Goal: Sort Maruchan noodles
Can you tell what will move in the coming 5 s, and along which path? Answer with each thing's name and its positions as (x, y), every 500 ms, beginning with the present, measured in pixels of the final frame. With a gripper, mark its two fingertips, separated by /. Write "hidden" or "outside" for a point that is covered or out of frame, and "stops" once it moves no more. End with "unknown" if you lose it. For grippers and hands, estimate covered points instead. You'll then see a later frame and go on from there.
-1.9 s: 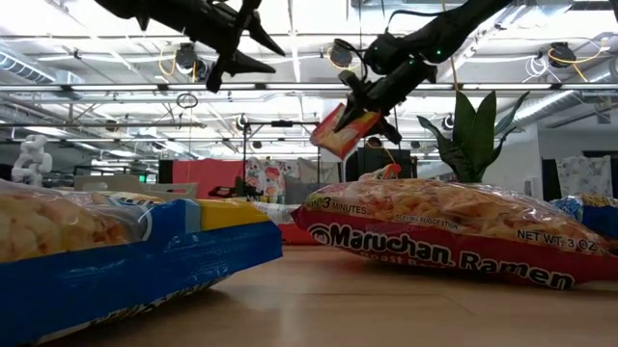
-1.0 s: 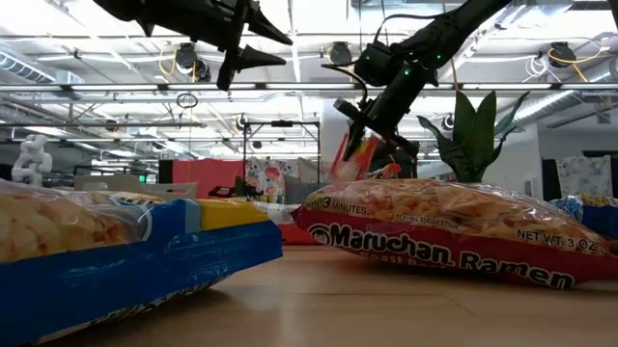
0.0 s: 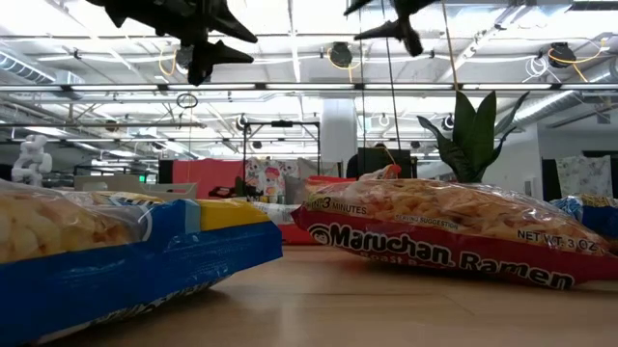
robot's left gripper: (253, 60)/(257, 42) (248, 75)/(255, 58) (231, 84)/(241, 67) (160, 126)/(178, 114) (134, 164)/(159, 155) (120, 201)/(173, 193) (127, 219)/(175, 215) (131, 225)/(161, 222) (119, 237)/(145, 234) (141, 214)/(142, 214) (184, 153)/(184, 153)
robot's right gripper: (347, 13)/(356, 35) (369, 15)/(376, 40) (404, 24)/(403, 49) (412, 25)/(407, 50) (408, 23)/(404, 48) (390, 21)/(390, 45) (369, 31)/(373, 51) (363, 36)/(370, 55) (362, 39)/(370, 58) (357, 34)/(367, 54) (355, 28)/(366, 49)

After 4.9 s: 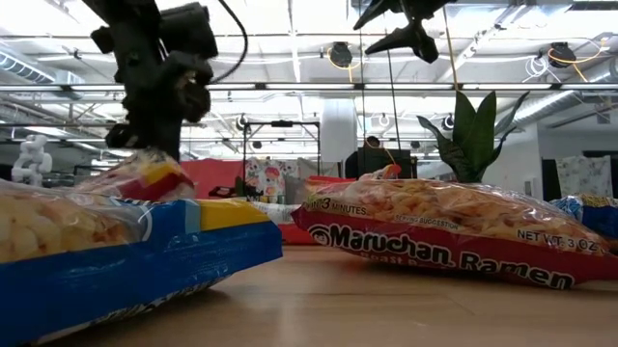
red and yellow ramen packet: (135, 185) (199, 166) (233, 137) (260, 107) (270, 91) (270, 85) (273, 79) (281, 75) (276, 72) (274, 68) (274, 65)
robot's left gripper: (175, 165)/(176, 165) (220, 127)/(220, 126) (259, 92)/(259, 92) (269, 64)/(269, 64) (268, 46)/(268, 46) (266, 41)/(266, 41) (274, 41)/(274, 41) (280, 32)/(280, 32) (284, 27)/(284, 27) (285, 21)/(285, 21) (286, 19)/(286, 19)
robot's right gripper: (356, 30)/(366, 51) (342, 25)/(353, 48) (342, 29)/(351, 51) (346, 38)/(356, 60) (348, 39)/(357, 58) (337, 32)/(346, 54) (317, 29)/(326, 51) (302, 31)/(312, 52) (283, 39)/(295, 59) (281, 65)/(293, 78) (281, 64)/(290, 74)

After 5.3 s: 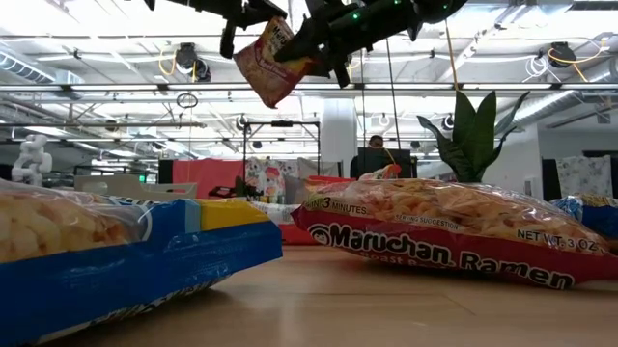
red and yellow ramen packet: (273, 62) (274, 55) (285, 44) (315, 38) (328, 35) (329, 35) (329, 34) (321, 34) (289, 43) (257, 51) (215, 90)
robot's left gripper: (287, 15)/(287, 15) (283, 21)/(288, 5) (276, 22)/outside (279, 26)/outside (288, 44)/(299, 0) (315, 58)/(322, 21) (318, 47)/(321, 29) (314, 36)/(316, 19) (291, 31)/(292, 14) (249, 55)/(250, 41) (203, 101)/(210, 94)
robot's right gripper: (279, 58)/(286, 69) (283, 50)/(287, 62) (298, 35)/(297, 52) (330, 22)/(326, 40) (345, 25)/(340, 43) (345, 22)/(340, 41) (341, 31)/(338, 48) (336, 20)/(336, 49) (334, 30)/(341, 56) (336, 13)/(345, 40) (340, 8)/(350, 35)

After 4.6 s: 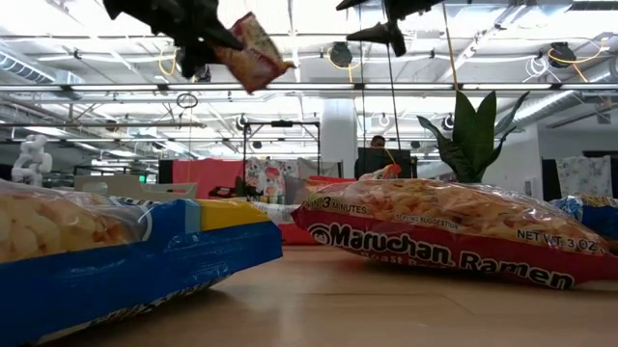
red and yellow ramen packet: (251, 53) (206, 99) (177, 128) (159, 146) (162, 162) (170, 178) (175, 187) stops
robot's left gripper: (240, 62)/(242, 50) (190, 110)/(198, 104) (159, 122)/(169, 120) (140, 142)/(153, 142) (147, 163)/(161, 162) (146, 168)/(171, 167) (168, 146)/(194, 142) (203, 124)/(226, 110) (222, 87)/(240, 54) (207, 64)/(217, 19) (190, 50)/outside
robot's right gripper: (339, 9)/(348, 37) (339, 7)/(350, 34) (341, 3)/(351, 30) (344, 3)/(352, 29) outside/(357, 24) outside/(386, 20) outside/(408, 26) outside/(432, 28) (418, 0)/(428, 36) outside/(441, 27) (470, 13)/(458, 62)

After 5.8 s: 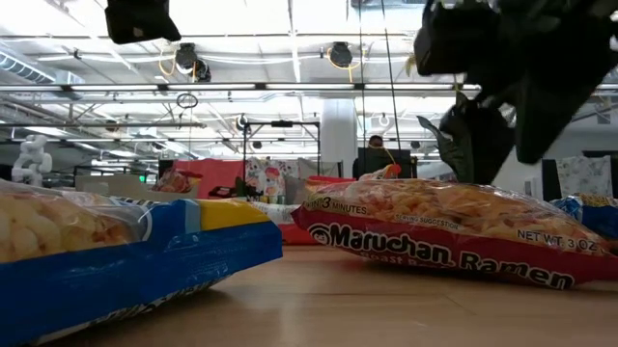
red roast beef ramen packet: (454, 232) (455, 231) (455, 229) (447, 219) (431, 203) (416, 188) (407, 182) (402, 184) (398, 185) (409, 167) (421, 149)
robot's left gripper: (180, 42)/outside (177, 53)/(180, 3) (190, 64)/(200, 21) (215, 88)/(232, 56) (295, 91)/(319, 45) (318, 108)/(341, 66) (334, 132)/(356, 84) (360, 164)/(376, 109) (369, 179)/(383, 141) (372, 172)/(380, 153) (376, 167)/(384, 148)
robot's right gripper: (518, 162)/(478, 186) (540, 213)/(490, 231) (520, 224)/(486, 232) (480, 211)/(479, 212) (433, 146)/(433, 146) (424, 119)/(424, 119) (423, 118)/(423, 118) (415, 123)/(415, 123) (408, 129)/(408, 129) (405, 131)/(405, 131) (406, 112)/(403, 122)

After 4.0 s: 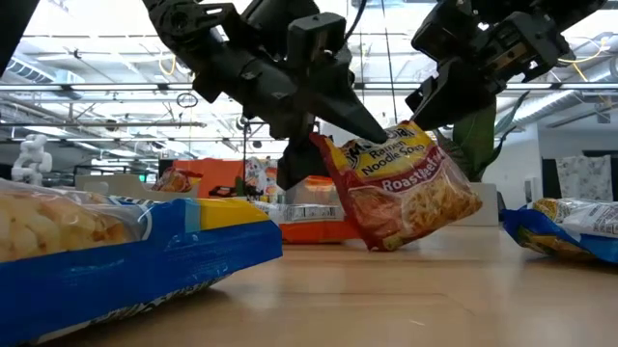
red roast beef ramen packet: (398, 185) (409, 167) (421, 149) (418, 131) (361, 112) (305, 93) (256, 98) (213, 120) (170, 141) (160, 155) (158, 168)
robot's left gripper: (369, 179)/(383, 141) (372, 172)/(380, 153) (376, 167)/(384, 148) (399, 132)/(406, 112) (375, 74)/(381, 55) (301, 74)/(308, 63) (228, 105)/(236, 99) (185, 116)/(193, 115) (157, 128)/(165, 129) (155, 157)/(162, 158) (150, 166)/(161, 169)
robot's right gripper: (408, 129)/(408, 129) (405, 131)/(405, 131) (406, 112)/(403, 122) (401, 59)/(400, 77) (418, 15)/(418, 32) (419, 17)/(418, 31) (414, 36)/(414, 41) (403, 34)/(403, 35) (381, 6)/(381, 7) outside outside

